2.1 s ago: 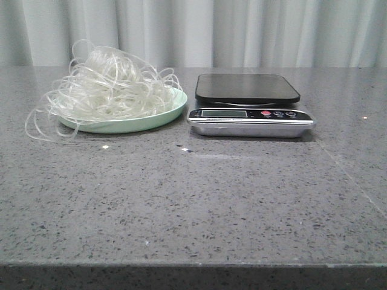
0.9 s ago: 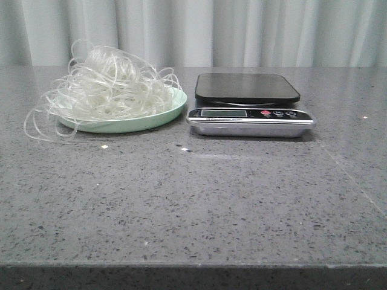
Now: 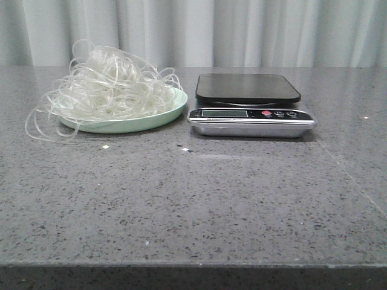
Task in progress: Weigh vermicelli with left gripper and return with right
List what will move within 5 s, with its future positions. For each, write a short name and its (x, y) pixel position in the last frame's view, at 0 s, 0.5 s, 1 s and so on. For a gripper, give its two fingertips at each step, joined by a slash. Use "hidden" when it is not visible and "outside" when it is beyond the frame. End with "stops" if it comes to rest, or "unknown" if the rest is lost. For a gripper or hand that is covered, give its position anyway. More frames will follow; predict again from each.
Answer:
white vermicelli bundle: (110, 91) (110, 91) (110, 91) (110, 91) (110, 93) (111, 88) (185, 32) (216, 32) (232, 50) (249, 68) (249, 68)
left black gripper: outside outside outside outside (92, 88)/(145, 92) (102, 71)/(131, 74) outside outside outside outside outside

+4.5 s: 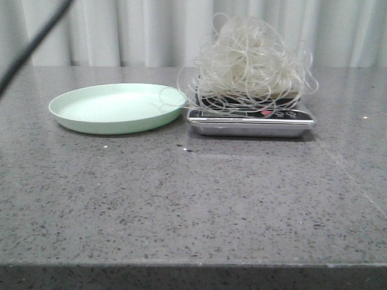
white vermicelli bundle: (249, 68) (249, 68) (249, 68) (249, 68) (249, 68) (249, 68) (249, 68) (249, 68) (243, 67) (212, 43) (130, 60)
right black gripper: outside outside outside outside outside outside outside outside (216, 63)/(265, 60) outside (99, 33)/(123, 37)

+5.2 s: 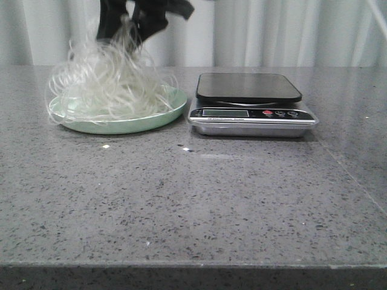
right black gripper: (100, 53)/(126, 57) (98, 67)/(136, 68) outside outside outside outside outside outside outside outside outside

